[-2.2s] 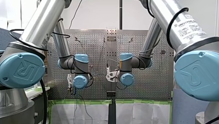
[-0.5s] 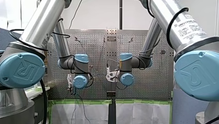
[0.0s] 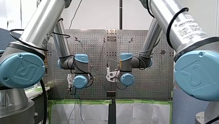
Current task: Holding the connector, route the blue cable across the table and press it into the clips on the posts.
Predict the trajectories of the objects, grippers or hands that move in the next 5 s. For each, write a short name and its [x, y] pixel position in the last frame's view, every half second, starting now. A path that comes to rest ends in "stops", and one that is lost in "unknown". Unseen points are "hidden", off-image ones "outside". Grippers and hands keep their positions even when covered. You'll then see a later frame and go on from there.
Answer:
robot's right gripper: [117, 74] [117, 74] [117, 74] [117, 74] [117, 74] [117, 74] [117, 74] [117, 74] [117, 74] [114, 83] [115, 87]

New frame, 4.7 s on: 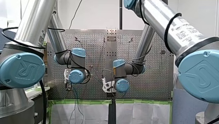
thin blue cable: [77, 97] [78, 97] [85, 93] [82, 90] [80, 87] [77, 85] [72, 77] [70, 74] [69, 72] stops
robot's left gripper: [87, 72] [88, 72] [89, 62] [83, 54] [80, 46] [77, 44] [71, 41] [71, 40] [67, 40] [69, 39] [69, 39]
robot's right gripper: [114, 86] [112, 81] [108, 67] [104, 49] [101, 49] [99, 44] [97, 41] [94, 36] [93, 40] stops

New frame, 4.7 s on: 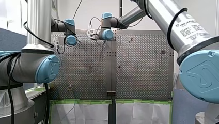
thin blue cable: [68, 72] [68, 73] [68, 73] [68, 74] [70, 74] [72, 75] [74, 75] stops
robot's left gripper: [69, 39] [70, 42] [69, 42] [70, 42] [69, 46] [70, 49] [71, 44] [73, 39] [78, 38] [81, 36] [82, 37]
robot's right gripper: [92, 37] [93, 39] [94, 37] [95, 37] [97, 38] [97, 38] [98, 39] stops

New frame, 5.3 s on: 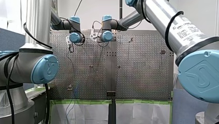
thin blue cable: [75, 75] [75, 76] [75, 77] [76, 78] [81, 81] [82, 82] stops
robot's left gripper: [84, 38] [84, 40] [85, 40] [82, 45] [79, 53] [79, 57] [81, 64] [83, 67] [84, 67] [84, 66] [84, 66]
robot's right gripper: [98, 40] [98, 40] [98, 41] [97, 45] [97, 48] [96, 56] [97, 60] [99, 63] [100, 67] [102, 66] [104, 65]

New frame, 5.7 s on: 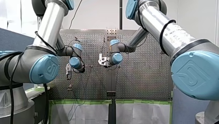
thin blue cable: [83, 82] [84, 82] [85, 81] [86, 81] [86, 81] [87, 81] [87, 81] [87, 81] [86, 80] [85, 75] [84, 70]
robot's left gripper: [84, 69] [85, 70] [87, 68] [92, 63] [97, 65] [99, 66] [100, 66] [100, 66] [100, 66] [99, 59] [97, 49]
robot's right gripper: [105, 66] [105, 66] [105, 66] [106, 66] [108, 67] [108, 67] [108, 66] [108, 66] [109, 62] [111, 54] [112, 42]

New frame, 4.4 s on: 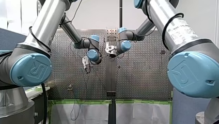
thin blue cable: [85, 76] [85, 71] [84, 66] [84, 67] [84, 67] [84, 65] [84, 65] [84, 65] [85, 64] stops
robot's left gripper: [99, 60] [98, 51] [97, 37] [98, 41] [98, 40] [98, 43] [98, 44] [98, 44] [99, 41] [105, 38] [110, 32]
robot's right gripper: [110, 56] [111, 45] [112, 36] [114, 36] [115, 37] [118, 38] [119, 38] [121, 38] [122, 38] [123, 39] [125, 39]

